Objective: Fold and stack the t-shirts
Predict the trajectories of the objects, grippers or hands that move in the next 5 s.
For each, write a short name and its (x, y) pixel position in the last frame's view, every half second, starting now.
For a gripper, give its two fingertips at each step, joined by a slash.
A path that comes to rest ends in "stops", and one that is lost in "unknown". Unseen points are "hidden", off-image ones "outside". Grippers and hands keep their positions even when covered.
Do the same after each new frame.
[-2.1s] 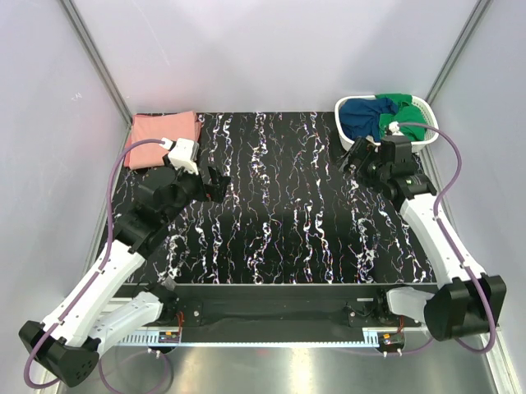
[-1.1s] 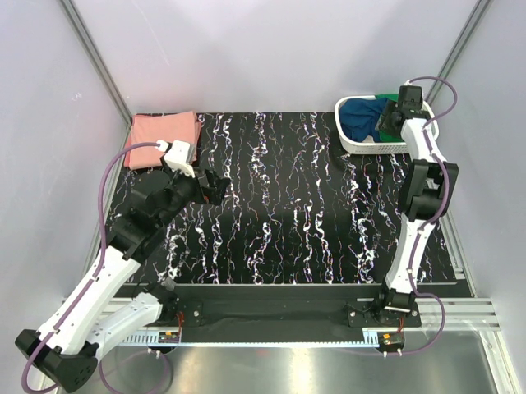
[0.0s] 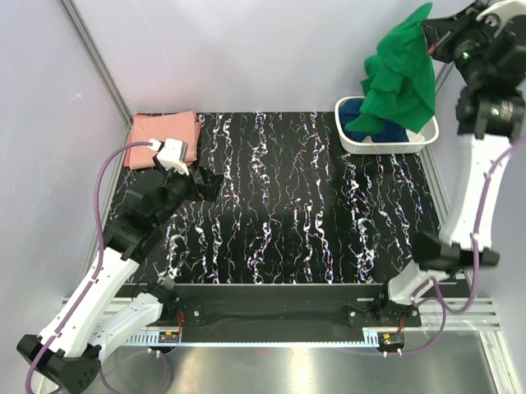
green t-shirt: (399, 80) (306, 216) (304, 218) (304, 218) (305, 218) (286, 208) (250, 190) (268, 216) (275, 224) (275, 226) (273, 229)
robot's left gripper: (193, 167)/(222, 174) (188, 167)/(218, 171) (194, 169)/(224, 172) (228, 207)/(250, 205) (248, 216)/(255, 216) (239, 170)/(239, 170) (242, 159)/(242, 159) (234, 185)/(234, 185) (269, 244)/(271, 246) (249, 230)/(261, 233) (209, 235)/(223, 228)
robot's right gripper: (424, 23)/(424, 23) (315, 164)/(315, 164) (312, 226)/(325, 231) (331, 205)/(346, 212) (338, 205)/(338, 205) (312, 166)/(334, 172) (280, 180)/(294, 182) (288, 180)/(304, 181) (293, 204)/(310, 212) (298, 226)/(311, 229) (260, 220)/(272, 224)

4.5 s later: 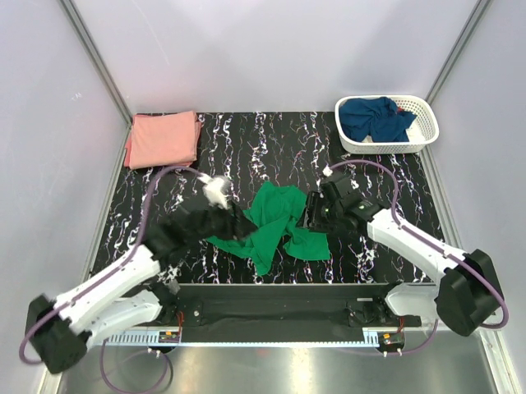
green t-shirt: (274, 226) (273, 229) (273, 232) (273, 233) (284, 232) (299, 230) (312, 228) stops
robot's left gripper: (244, 225)/(257, 227) (208, 236)/(222, 229) (204, 235)/(218, 227) (204, 235)/(218, 227) (206, 237)/(220, 230) (239, 234)/(254, 236) (280, 225)/(297, 233) (276, 227)/(290, 234) (280, 233)/(280, 233) (282, 223)/(296, 227) (286, 230)/(287, 230)
robot's right gripper: (297, 226)/(309, 229) (258, 219)/(269, 224) (259, 233)/(268, 237) (271, 236)/(271, 236) (320, 189)/(320, 189) (337, 186)/(337, 186) (344, 195)/(344, 195) (343, 197)/(343, 197) (342, 199)/(342, 199) (341, 203)/(341, 203) (339, 205)/(339, 205)

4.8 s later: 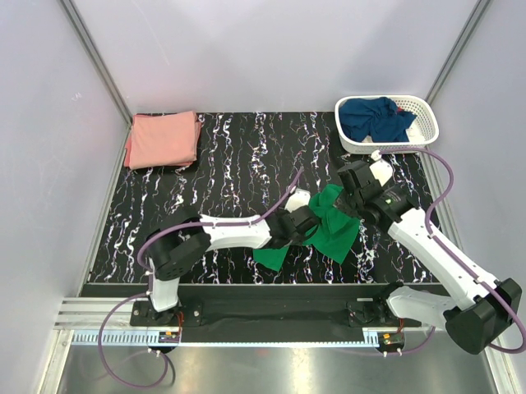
green t-shirt: (312, 228) (303, 223) (299, 225) (296, 227) (293, 229) (293, 229) (293, 229) (293, 228) (282, 194) (284, 205) (282, 225)
robot's left gripper: (284, 229)/(297, 232) (256, 211)/(257, 211) (230, 224)/(231, 224) (207, 229)/(207, 229) (212, 229)/(212, 229) (214, 229)/(214, 229) (215, 229)/(215, 229) (213, 229)/(213, 229) (175, 161)/(175, 161) (169, 166)/(169, 166) (192, 224)/(206, 218)
robot's right gripper: (340, 203)/(340, 203) (352, 195)/(352, 195) (351, 208)/(353, 209) (342, 224)/(343, 224) (340, 228)/(344, 231) (335, 238)/(340, 242) (336, 240)/(343, 245) (342, 242)/(342, 242) (383, 156)/(383, 156) (424, 133)/(424, 133) (364, 214)/(364, 214)

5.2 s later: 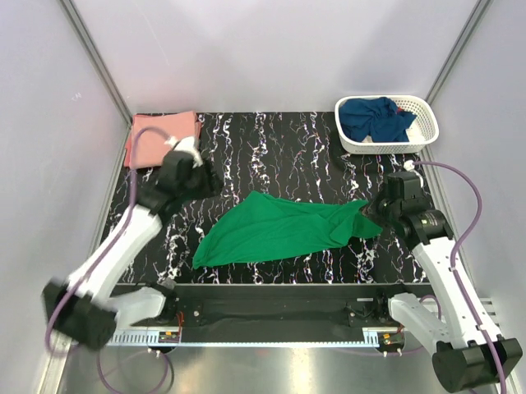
green t-shirt: (278, 230) (276, 230) (276, 230) (274, 227) (271, 203) (298, 149) (279, 202) (304, 266) (284, 240) (267, 214) (267, 212)
robot's left gripper: (208, 187)/(223, 184) (245, 185)/(255, 188) (254, 192)/(256, 192) (249, 181)/(249, 181) (198, 151)/(198, 151) (135, 100)/(135, 100) (96, 170)/(96, 170) (119, 159)/(119, 159) (176, 160)/(176, 160) (176, 142)/(176, 142) (173, 140)/(173, 140)
robot's right gripper: (362, 209)/(362, 209) (354, 202)/(354, 202) (353, 200)/(353, 200) (353, 200)/(353, 200) (366, 162)/(366, 162) (422, 63)/(422, 63) outside (513, 129)/(513, 129) (347, 129)/(347, 129) (320, 110)/(320, 110) (320, 96)/(320, 96)

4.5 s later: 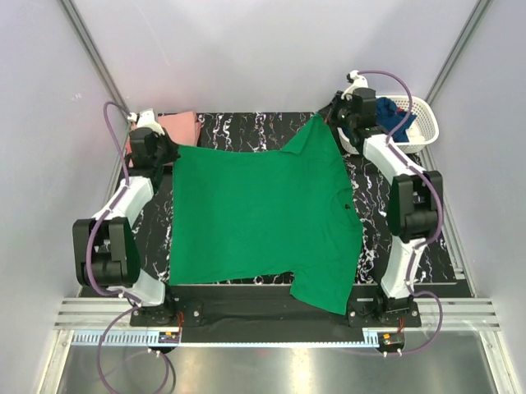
robot's left gripper: (176, 145)/(176, 145) (173, 140)/(173, 140) (168, 139)/(168, 139) (168, 160)/(168, 160) (171, 177)/(171, 177) (173, 195)/(175, 194) (164, 197)/(172, 193) (174, 200)/(180, 197) (179, 195)/(179, 195) (171, 200)/(177, 197) (176, 210)/(182, 207)
robot's right gripper: (321, 112)/(321, 112) (320, 96)/(320, 96) (333, 113)/(333, 113) (346, 135)/(346, 135) (344, 177)/(344, 177) (340, 190)/(340, 190) (338, 201)/(339, 202) (339, 200)/(339, 200) (336, 206)/(341, 210) (339, 206)/(341, 208) (339, 206)/(339, 206)

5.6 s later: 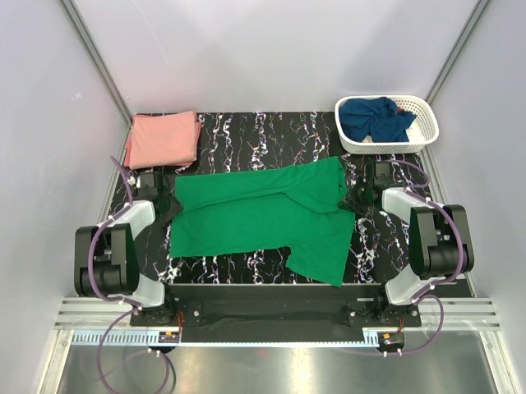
green t-shirt: (268, 217) (268, 217) (268, 217) (268, 214) (267, 207) (267, 202) (268, 206) (268, 212) (268, 214) stops
robot's left gripper: (171, 216)/(179, 209) (173, 212)/(178, 207) (176, 210)/(176, 210) (171, 181)/(171, 181) (171, 150)/(171, 150) (176, 145)/(176, 145) (174, 152)/(174, 152) (177, 171)/(177, 171) (179, 189)/(179, 189) (175, 189)/(175, 189) (175, 198)/(175, 198)
robot's right gripper: (339, 205)/(339, 205) (339, 205)/(339, 205) (339, 205)/(339, 205) (341, 176)/(341, 176) (336, 132)/(336, 132) (336, 114)/(336, 114) (341, 128)/(341, 128) (345, 146)/(345, 146) (346, 175)/(346, 175) (350, 173)/(350, 173) (347, 186)/(347, 186)

